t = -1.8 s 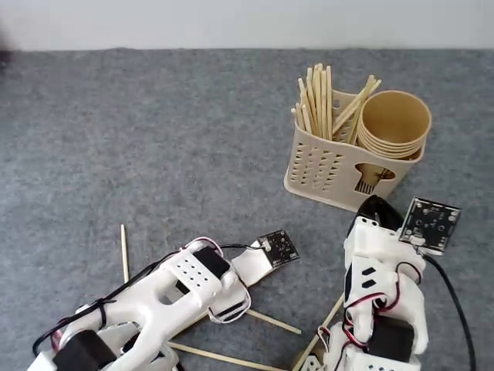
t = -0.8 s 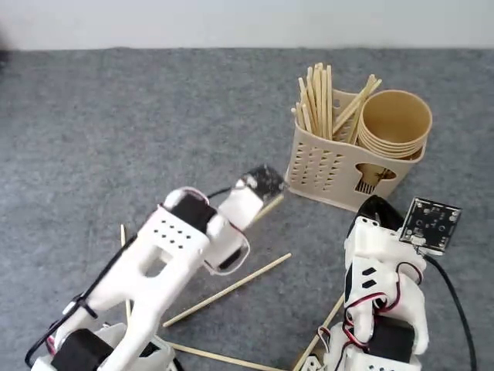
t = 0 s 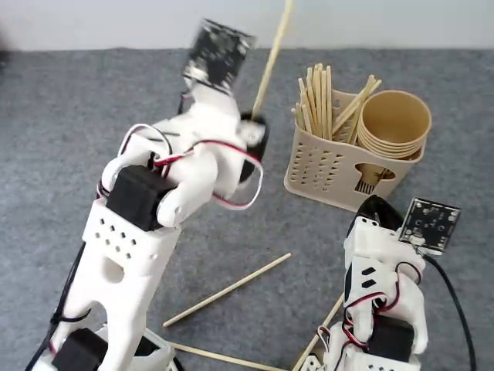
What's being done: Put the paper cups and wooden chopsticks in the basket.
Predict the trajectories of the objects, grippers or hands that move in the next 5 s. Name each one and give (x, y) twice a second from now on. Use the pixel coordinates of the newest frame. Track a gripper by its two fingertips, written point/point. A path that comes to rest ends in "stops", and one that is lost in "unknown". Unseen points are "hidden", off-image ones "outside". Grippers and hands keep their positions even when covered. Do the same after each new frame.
wooden chopstick: (257, 107) (300, 56) (310, 92) (317, 116) (318, 121) stops
wooden chopstick: (227, 290) (227, 290) (227, 290) (227, 290) (227, 290) (227, 290) (227, 290) (227, 290) (229, 272) (232, 243) (236, 214)
left gripper: (252, 114)/(258, 117) (293, 29)/(302, 28) (309, 63)/(325, 66) (304, 97)/(326, 101) (274, 140)/(296, 146) (261, 189)/(281, 198) (256, 222)/(278, 233) (252, 254)/(274, 269) (250, 248)/(269, 261) (250, 216)/(264, 225) (250, 184)/(258, 189)

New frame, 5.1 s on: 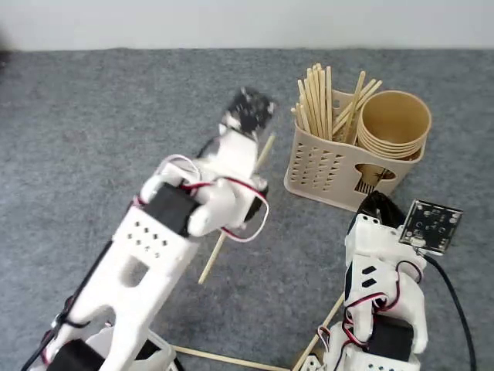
wooden chopstick: (236, 209) (277, 104) (309, 69) (317, 85) (318, 114) (319, 120) stops
wooden chopstick: (218, 357) (218, 357) (218, 357) (218, 357) (218, 357) (218, 357) (218, 357) (218, 357) (218, 356) (218, 347) (224, 332)
left gripper: (250, 178)/(257, 182) (276, 70)/(284, 71) (303, 20)/(311, 21) (254, 34)/(273, 33) (185, 64)/(218, 62) (82, 94)/(115, 84) (23, 116)/(57, 98) outside outside outside outside
right gripper: (373, 192)/(377, 192) (373, 192)/(377, 192) (373, 192)/(377, 192) (358, 199)/(363, 199) (339, 207)/(344, 206) (285, 242)/(291, 240) (250, 293)/(260, 280) (227, 357)/(233, 340) (220, 358)/(223, 348) (216, 349)/(218, 344) (221, 333)/(222, 328)

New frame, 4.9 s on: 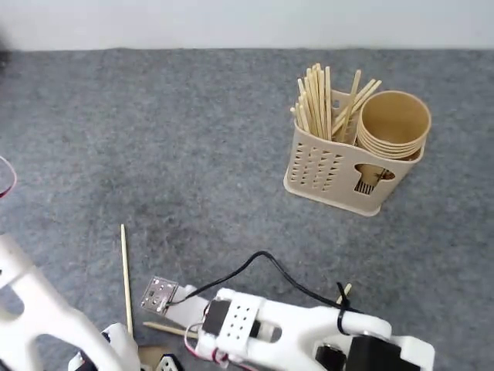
wooden chopstick: (219, 342) (242, 292) (240, 247) (284, 125) (310, 87) (321, 106) (320, 120) stops
left gripper: outside outside outside outside outside outside (31, 173)/(55, 161) (128, 201)/(153, 202) (204, 260)/(223, 272) (250, 317)/(263, 334) (273, 349)/(283, 367)
right gripper: (217, 344)/(218, 339) (235, 291)/(239, 287) (240, 250)/(245, 247) (281, 125)/(287, 123) (306, 70)/(319, 70) (319, 73)/(339, 72) (330, 116)/(347, 115) (355, 140)/(361, 140) (381, 143)/(387, 143) (402, 145)/(407, 145) (413, 147)/(418, 147)

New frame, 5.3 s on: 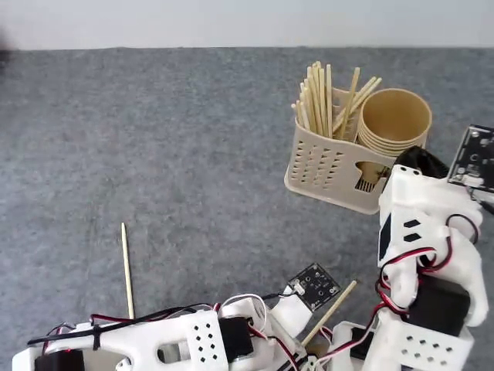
wooden chopstick: (305, 342) (305, 342) (304, 342) (302, 340) (301, 338) (299, 333) (287, 308) (273, 281) (273, 281) (269, 275) (260, 210)
left gripper: (275, 353)/(284, 369) (275, 357)/(284, 369) (276, 360)/(282, 369) (275, 362)/(279, 368) (274, 362)/(278, 367) (269, 357)/(273, 363) (254, 335)/(259, 341) (252, 298)/(261, 308) (272, 267)/(287, 283) (278, 258)/(283, 263) (266, 194)/(271, 197)
right gripper: (413, 147)/(418, 147) (412, 149)/(418, 149) (412, 149)/(418, 149) (412, 149)/(418, 149) (412, 149)/(418, 149) (412, 150)/(417, 150) (410, 153)/(416, 153) (410, 154)/(415, 154) (410, 154)/(415, 154) (409, 156)/(414, 156) (407, 160)/(412, 160)

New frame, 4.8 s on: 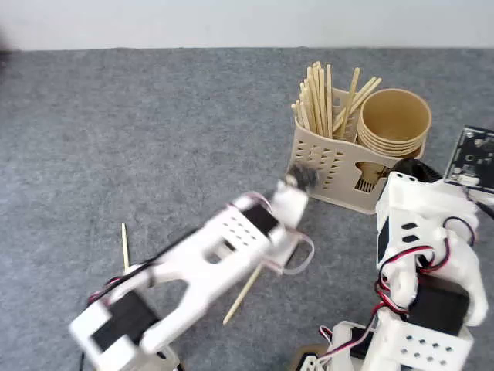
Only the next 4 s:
wooden chopstick: (262, 265) (256, 128) (293, 65) (318, 66) (318, 117) stops
left gripper: (272, 246)/(276, 250) (256, 117)/(263, 119) (288, 33)/(296, 34) (312, 17)/(320, 18) (303, 32)/(343, 34) (218, 56)/(228, 55) (174, 134)/(181, 134) (167, 196)/(172, 197) (168, 228)/(174, 228)
right gripper: (408, 158)/(413, 158) (405, 162)/(411, 162) (402, 165)/(407, 165) (397, 170)/(402, 170) (396, 169)/(401, 169) (357, 173)/(362, 173) (344, 198)/(349, 198) (331, 219)/(336, 219) (320, 242)/(325, 242)

